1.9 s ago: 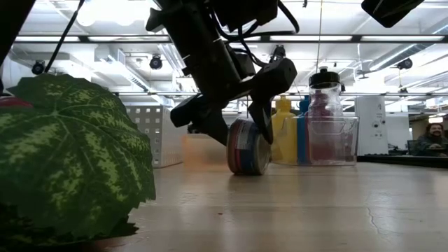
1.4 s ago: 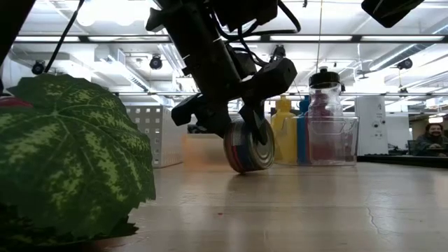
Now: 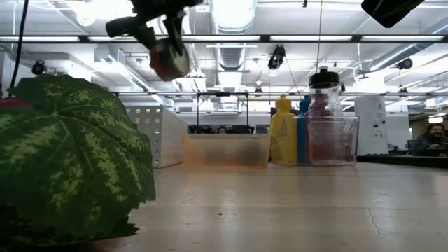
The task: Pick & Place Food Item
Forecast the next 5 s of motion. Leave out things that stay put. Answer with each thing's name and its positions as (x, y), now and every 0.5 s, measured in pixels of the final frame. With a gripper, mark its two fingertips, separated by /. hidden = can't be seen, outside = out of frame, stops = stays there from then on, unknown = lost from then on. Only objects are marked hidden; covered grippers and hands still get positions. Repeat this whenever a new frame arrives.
tin can: (169, 59) (152, 97) hidden hidden hidden hidden hidden hidden hidden hidden hidden
robot's left gripper: (166, 60)/(181, 54) (147, 93)/(161, 93) (154, 117)/(167, 115) (150, 133)/(164, 132) (146, 135)/(166, 132) (145, 131)/(166, 128) (143, 98)/(160, 93) (151, 67)/(157, 61) outside outside outside
robot's right gripper: (380, 13)/(380, 13) (380, 13)/(380, 13) (380, 13)/(380, 13) (379, 13)/(379, 13) (379, 13)/(379, 13) (379, 13)/(379, 13) (379, 13)/(379, 13) (379, 13)/(379, 13) (382, 5)/(382, 5) outside outside

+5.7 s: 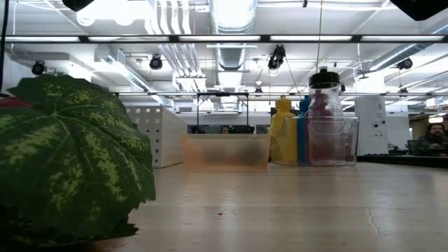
green apple: hidden hidden hidden hidden hidden hidden hidden hidden hidden (413, 15) (321, 29)

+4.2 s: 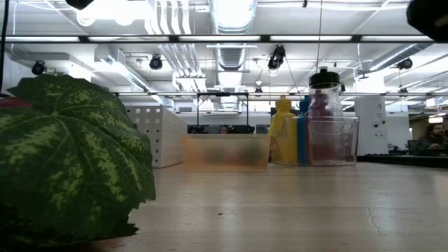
green apple: hidden (413, 15) (269, 38) (222, 70) (216, 115) (212, 137) (213, 144) (214, 149) stops
robot's left gripper: outside outside outside outside outside outside outside outside outside outside (116, 15)/(101, 0)
robot's right gripper: outside outside (274, 16)/(274, 16) (233, 56)/(233, 56) (220, 101)/(220, 101) (214, 119)/(214, 119) (210, 117)/(215, 119) (212, 74)/(215, 78) outside outside outside

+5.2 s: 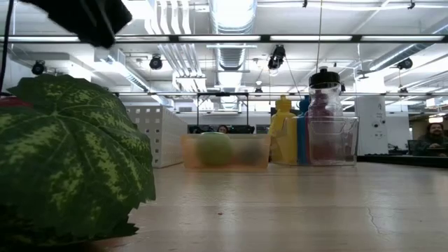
red grapes with green leaf: (59, 161) (59, 161) (57, 167) (57, 172) (61, 172) (64, 172) (62, 172) (80, 150) (126, 99) (161, 87) (195, 74)
robot's left gripper: (112, 44)/(92, 30) (92, 120)/(69, 112) (83, 148)/(65, 137) (78, 146)/(57, 132) (77, 161)/(56, 147) (76, 161)/(54, 149) (65, 157)/(63, 156) (76, 135)/(76, 135) (125, 36)/(125, 36) (163, 8)/(163, 8) (194, 30)/(194, 29)

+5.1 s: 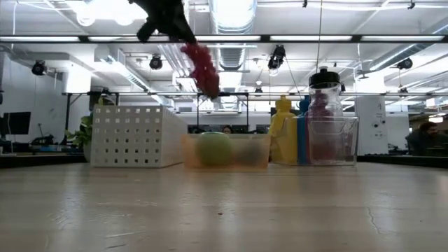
red grapes with green leaf: (202, 71) (219, 110) (227, 131) (225, 141) (223, 145) stops
dark avocado: hidden hidden hidden hidden hidden hidden hidden hidden hidden (0, 161) (11, 165)
robot's left gripper: (194, 39)/(194, 39) (213, 82)/(213, 82) (226, 107)/(227, 107) (222, 110)/(228, 108) (220, 99)/(229, 95) (178, 44)/(183, 38) outside outside outside outside outside

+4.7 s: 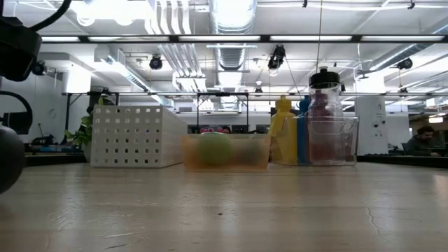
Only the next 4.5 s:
dark avocado: (0, 161) (18, 168) (73, 162) (130, 165) (128, 163) (166, 160) (203, 157) stops
robot's left gripper: outside (4, 192)/(8, 182) (96, 151)/(99, 141) (14, 70)/(1, 47) (10, 113)/outside (131, 161)/(126, 150) (184, 166)/(185, 161) (188, 113)/(189, 103) outside outside

